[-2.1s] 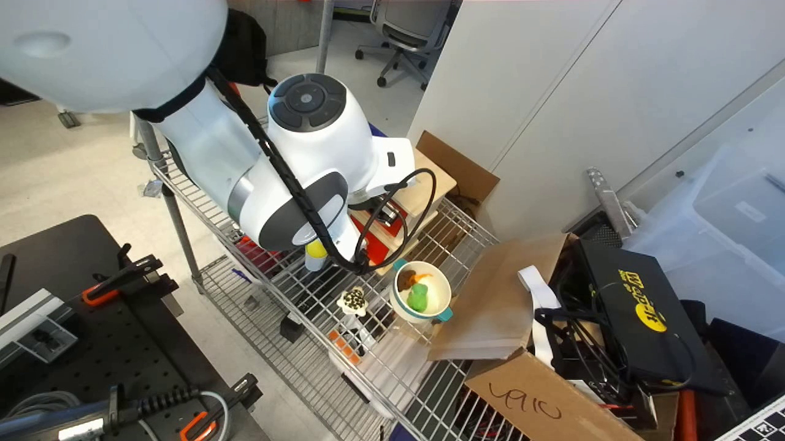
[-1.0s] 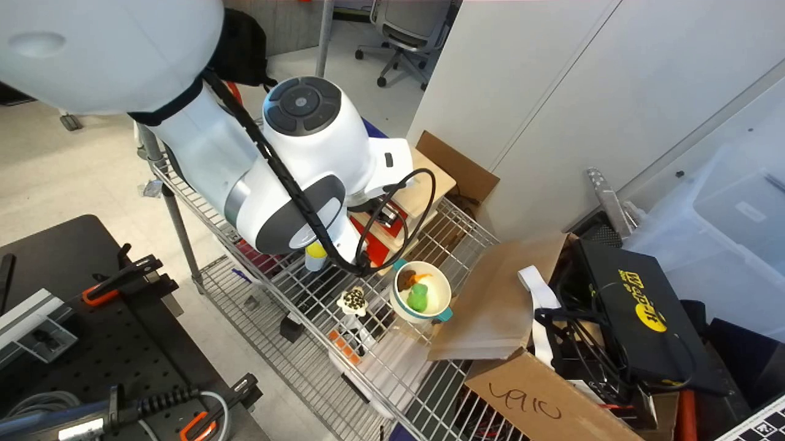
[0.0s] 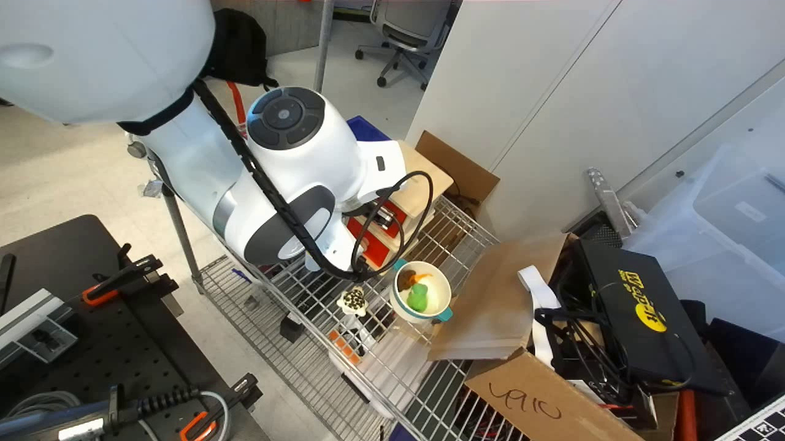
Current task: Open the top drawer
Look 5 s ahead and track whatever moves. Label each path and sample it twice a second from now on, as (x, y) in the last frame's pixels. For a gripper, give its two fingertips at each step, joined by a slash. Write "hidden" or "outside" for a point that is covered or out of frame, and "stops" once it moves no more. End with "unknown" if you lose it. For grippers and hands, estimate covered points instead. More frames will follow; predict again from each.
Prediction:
top drawer with red front: (406, 196) (404, 196) (402, 196) (398, 198) (396, 199) (393, 201) (390, 202) (388, 202) (389, 205) (391, 208) (392, 211)
gripper: (376, 217)/(365, 210) (375, 217)/(365, 211) (371, 218)/(361, 212) (367, 220)/(356, 214) (363, 222)/(352, 215) (359, 224)/(348, 217) (357, 225)/(346, 219) (354, 226)/(343, 220) (354, 227)/(343, 220) (355, 228)/(344, 222) (360, 234)/(350, 227)

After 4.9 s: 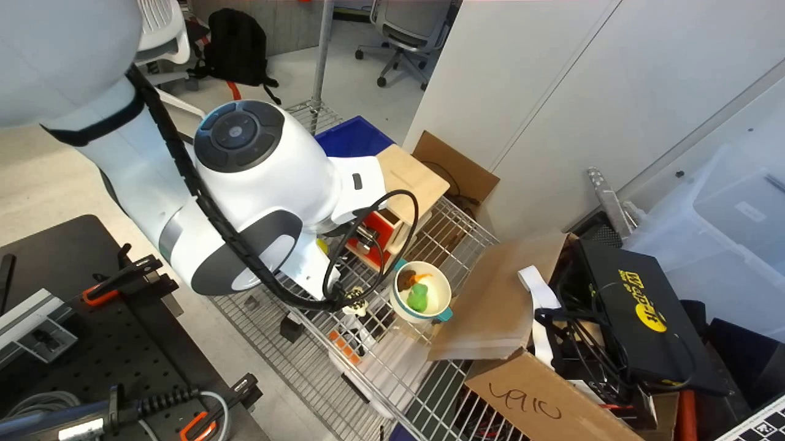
top drawer with red front: (392, 211) (392, 211) (392, 211) (389, 209) (386, 207) (382, 206) (380, 206) (376, 207) (372, 208) (374, 213) (377, 219)
gripper: (360, 234)/(349, 227) (361, 235)/(350, 228) (360, 234)/(350, 228) (357, 234)/(347, 227) (356, 234)/(345, 227) (351, 234)/(340, 228) (351, 234)/(340, 228) (349, 236)/(337, 230) (344, 238)/(333, 232) (347, 239)/(337, 233) (352, 244)/(341, 237)

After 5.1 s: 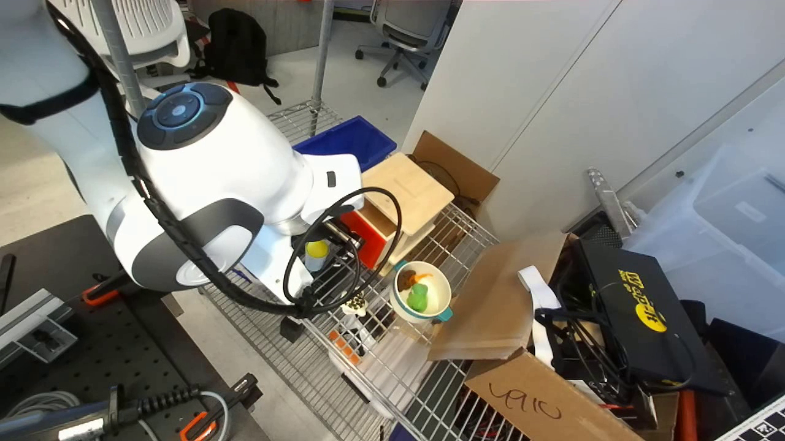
gripper: (352, 244)/(341, 237) (352, 244)/(342, 237) (352, 243)/(343, 236) (361, 248)/(332, 229) (364, 249)/(327, 224) (353, 255)/(315, 229) (340, 267)/(301, 242) (313, 279)/(271, 254) (304, 269)/(262, 243) (300, 245)/(256, 219) (273, 209)/(224, 183)

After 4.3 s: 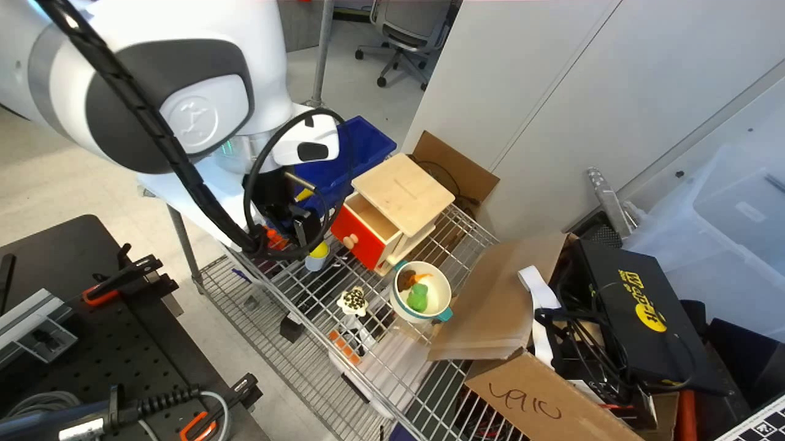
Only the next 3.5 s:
gripper: (302, 255)/(259, 228) (284, 221)/(238, 194) (252, 194)/(201, 167) (243, 189)/(192, 161) (244, 191)/(193, 163) (256, 200)/(207, 169) (262, 205)/(215, 173) (262, 205)/(215, 173)

